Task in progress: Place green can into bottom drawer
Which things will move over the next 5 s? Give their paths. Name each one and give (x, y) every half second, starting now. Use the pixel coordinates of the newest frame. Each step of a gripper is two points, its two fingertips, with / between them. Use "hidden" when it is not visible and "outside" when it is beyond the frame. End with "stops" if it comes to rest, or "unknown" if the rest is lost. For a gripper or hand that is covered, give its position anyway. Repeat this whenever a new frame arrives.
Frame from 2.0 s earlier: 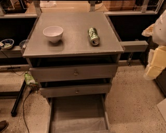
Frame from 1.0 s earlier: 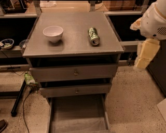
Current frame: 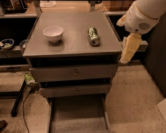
robot gripper: (124, 61)/(118, 24) (121, 50)/(115, 18) (118, 40)/(112, 10) (111, 39)/(105, 10) (106, 39)/(100, 11) (101, 40)/(96, 12) (97, 41)/(92, 14) (101, 39)/(97, 14) (101, 40)/(98, 15) (98, 41)/(95, 17) (93, 43)/(90, 20)

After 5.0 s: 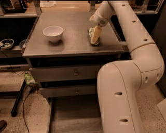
green can: (94, 36) (94, 36) (94, 36) (94, 37) (94, 37) (94, 36) (93, 36) (93, 35) (93, 35) (96, 33) (98, 28)
robot gripper: (93, 43)/(90, 20) (93, 43)/(90, 21) (94, 44)/(90, 21) (94, 45)/(90, 23) (94, 45)/(90, 23) (93, 44)/(90, 25) (93, 42)/(90, 26) (93, 42)/(90, 26) (93, 42)/(90, 26) (94, 40)/(92, 24) (96, 35)/(95, 19)

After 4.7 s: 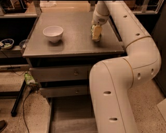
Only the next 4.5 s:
green can: (96, 33) (98, 26) (100, 21) (102, 19) (105, 18) (109, 16) (114, 29) (111, 78) (88, 117) (66, 123)
robot gripper: (95, 39)/(93, 24) (97, 33)/(95, 17) (98, 29)/(97, 13) (99, 26)/(99, 11) (102, 25)/(102, 9) (107, 25)/(105, 7) (108, 24)/(106, 13) (106, 23)/(105, 20) (106, 25)/(104, 21) (105, 26)/(104, 20)

